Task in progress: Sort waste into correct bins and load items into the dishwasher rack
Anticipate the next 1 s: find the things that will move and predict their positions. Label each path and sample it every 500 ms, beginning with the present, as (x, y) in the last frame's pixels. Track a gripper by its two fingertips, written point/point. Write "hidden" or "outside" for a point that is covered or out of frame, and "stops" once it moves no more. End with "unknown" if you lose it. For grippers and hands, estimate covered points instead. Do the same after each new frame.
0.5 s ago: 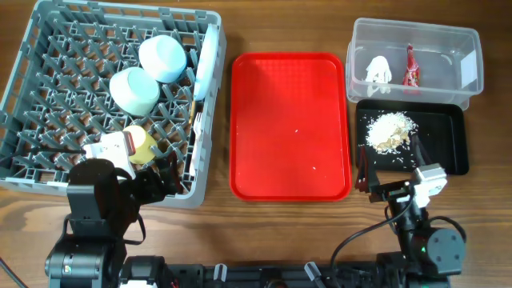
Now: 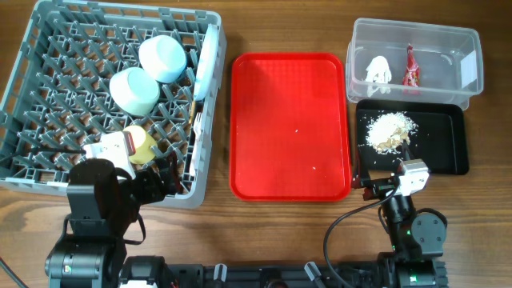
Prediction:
robot's left gripper: (130, 163)/(173, 154) (130, 163)/(173, 155) (133, 150)/(174, 148)

